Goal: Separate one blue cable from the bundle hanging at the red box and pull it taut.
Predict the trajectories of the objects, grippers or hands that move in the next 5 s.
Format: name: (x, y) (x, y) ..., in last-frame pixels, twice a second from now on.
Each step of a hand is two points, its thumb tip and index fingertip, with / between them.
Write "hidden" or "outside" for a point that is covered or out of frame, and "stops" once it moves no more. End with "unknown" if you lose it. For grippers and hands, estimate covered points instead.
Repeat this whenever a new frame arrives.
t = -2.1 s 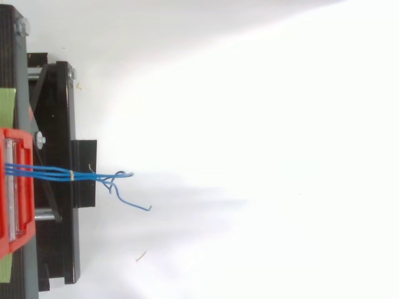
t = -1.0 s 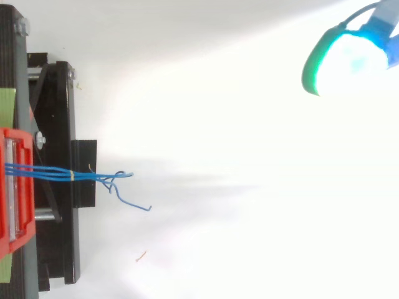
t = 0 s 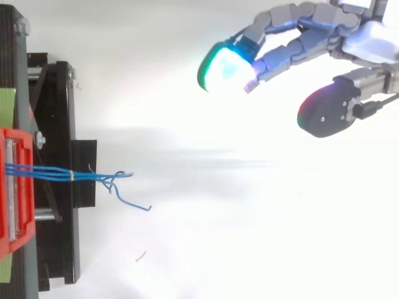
robot hand: (295, 117)/(217, 97) (241, 123)/(181, 96) (209, 130)/(156, 105) (178, 134)/(131, 112) (161, 150)/(116, 131) (146, 173)/(102, 156) (142, 192)/(96, 177) (137, 212)/(90, 198) (129, 202)/(84, 192) (121, 185)/(87, 179) (121, 184)/(92, 178)

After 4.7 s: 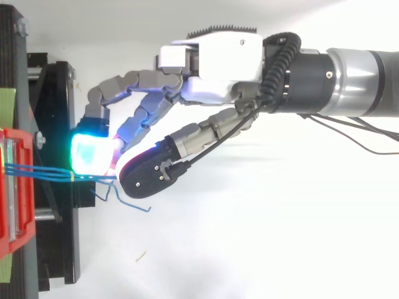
blue cable: (67, 171) (69, 172) (68, 171) (67, 171) (68, 171) (69, 171) (70, 171) (72, 170) (77, 165) (80, 164) (81, 168)
blue cable: (80, 178) (82, 179) (81, 179) (80, 179) (81, 178) (83, 178) (86, 178) (88, 176) (95, 171) (100, 170) (101, 174)
blue cable: (69, 180) (70, 181) (69, 180) (69, 180) (70, 180) (71, 179) (72, 179) (73, 177) (78, 172) (81, 172) (82, 176)
small tan rubber band: (72, 177) (74, 178) (73, 176) (73, 177) (73, 176) (73, 175) (74, 175) (75, 174) (81, 169) (85, 169) (86, 173)
robot hand: (118, 181)/(90, 176) (123, 186)/(93, 179) (124, 187)/(95, 177) (121, 189)/(90, 179) (113, 206)/(80, 193) (110, 210)/(77, 197) (109, 209)/(75, 198) (108, 206)/(75, 197) (106, 195)/(82, 192) (106, 193)/(87, 191) (108, 195)/(88, 194)

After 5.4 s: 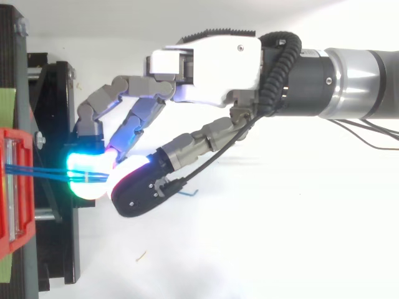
blue cable: (81, 172) (81, 173) (83, 172) (85, 171) (86, 170) (87, 169) (90, 166) (91, 166) (93, 166) stops
blue cable: (82, 181) (82, 183) (84, 182) (86, 181) (88, 181) (89, 180) (91, 177) (92, 177) (94, 178) stops
small tan rubber band: (87, 178) (88, 179) (91, 178) (94, 177) (96, 176) (99, 176) (104, 173) (106, 173) (108, 174) (111, 174) (114, 174)
robot hand: (109, 196)/(89, 197) (122, 209)/(91, 199) (118, 205)/(93, 199) (117, 203)/(96, 198) (117, 203)/(98, 197) (123, 209)/(101, 199) (115, 198)/(106, 196) (119, 202)/(108, 197) (119, 200)/(110, 198) (115, 196)/(112, 198) (121, 203)/(115, 198)

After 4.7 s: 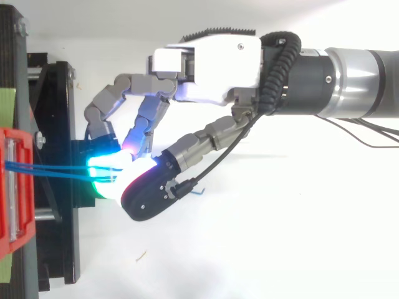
blue cable: (94, 167) (95, 163) (95, 161) (96, 160) (97, 158) (97, 158) (98, 157) (99, 156) (99, 155) (100, 155) (100, 159)
blue cable: (105, 178) (105, 176) (105, 175) (106, 175) (108, 173) (110, 173) (111, 172) (111, 171) (111, 169) (111, 169) (109, 174)
blue cable: (95, 180) (96, 178) (97, 177) (97, 176) (98, 175) (99, 175) (99, 175) (100, 174) (101, 173) (101, 173) (101, 178)
small tan rubber band: (112, 174) (115, 174) (116, 172) (116, 170) (117, 168) (117, 168) (118, 167) (119, 166) (119, 165) (120, 165) (121, 169)
robot hand: (117, 199)/(113, 198) (124, 206)/(117, 197) (124, 204)/(117, 195) (125, 202)/(117, 193) (131, 206)/(118, 192) (135, 209)/(118, 191) (133, 207)/(119, 190) (130, 202)/(119, 189) (127, 196)/(120, 188) (121, 182)/(121, 188) (121, 189)/(123, 190)

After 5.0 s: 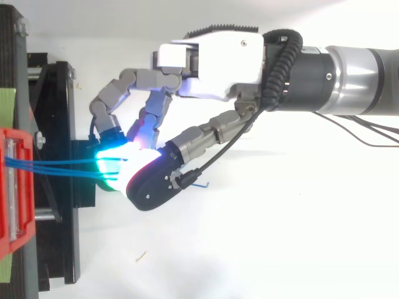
blue cable: (100, 159) (101, 155) (102, 160) (102, 160) (103, 160) (103, 160) (104, 161) (105, 165) (111, 171) (121, 176) (129, 176)
blue cable: (109, 174) (103, 186) (104, 187) (104, 185) (103, 185) (102, 184) (101, 183) (103, 184) (108, 189) (117, 194) (124, 195)
blue cable: (101, 178) (94, 185) (97, 187) (97, 186) (98, 185) (98, 185) (99, 184) (101, 186) (105, 191) (114, 196) (121, 196)
robot hand: (121, 189)/(123, 190) (138, 202)/(125, 185) (141, 199)/(124, 186) (132, 186)/(121, 184) (127, 178)/(120, 183) (124, 172)/(119, 182) (121, 168)/(117, 181) (121, 172)/(117, 183) (125, 175)/(122, 186) (138, 178)/(135, 189) (150, 176)/(147, 186)

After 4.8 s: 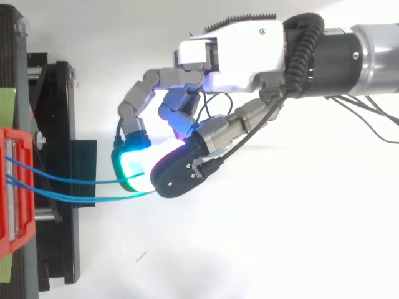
blue cable: (127, 179) (131, 171) (135, 163) (135, 166) (136, 168) (135, 167) (135, 166) (136, 167) (139, 174) (139, 179) (137, 174)
blue cable: (122, 197) (126, 191) (130, 184) (132, 191) (135, 197) (135, 197) stops
blue cable: (120, 199) (123, 192) (126, 184) (129, 192) (131, 200) (131, 204) (131, 208) (132, 207) (135, 202) stops
robot hand: (146, 180)/(142, 191) (157, 169)/(153, 180) (168, 158)/(165, 169) (170, 159)/(167, 172) (171, 160)/(169, 175) (171, 160)/(168, 175) (171, 161)/(167, 175) (173, 162)/(169, 175) (179, 171)/(175, 179) (179, 177)/(175, 182) (174, 173)/(171, 178)

